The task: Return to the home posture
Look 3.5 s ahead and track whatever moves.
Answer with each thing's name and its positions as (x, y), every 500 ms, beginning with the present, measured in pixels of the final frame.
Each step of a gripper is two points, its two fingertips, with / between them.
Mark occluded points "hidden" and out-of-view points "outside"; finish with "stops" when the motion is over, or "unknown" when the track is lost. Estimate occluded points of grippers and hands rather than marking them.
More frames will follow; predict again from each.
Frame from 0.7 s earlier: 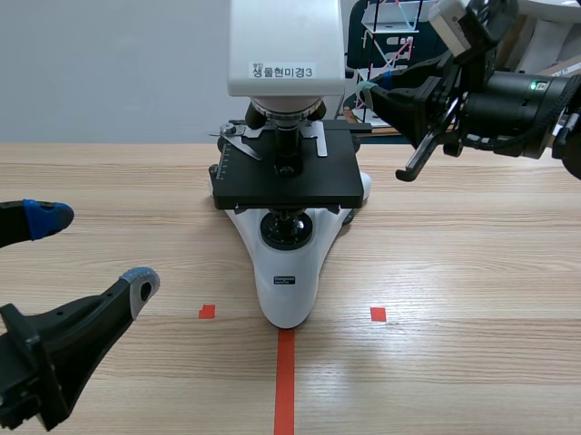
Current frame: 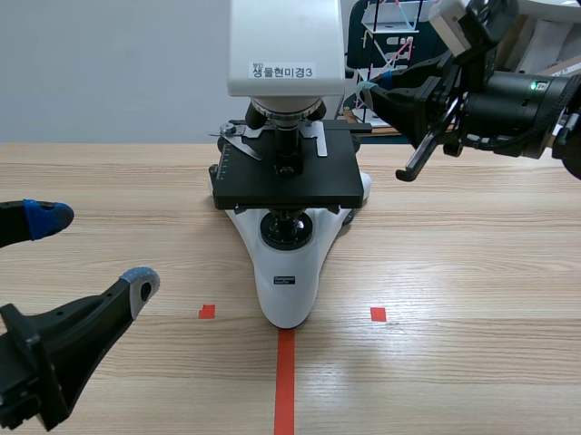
right gripper: (368, 85)/(360, 90) (432, 156)/(399, 191) (496, 227)/(438, 293) (507, 245)/(437, 323) (505, 249)/(426, 336) (503, 251)/(423, 340) stops

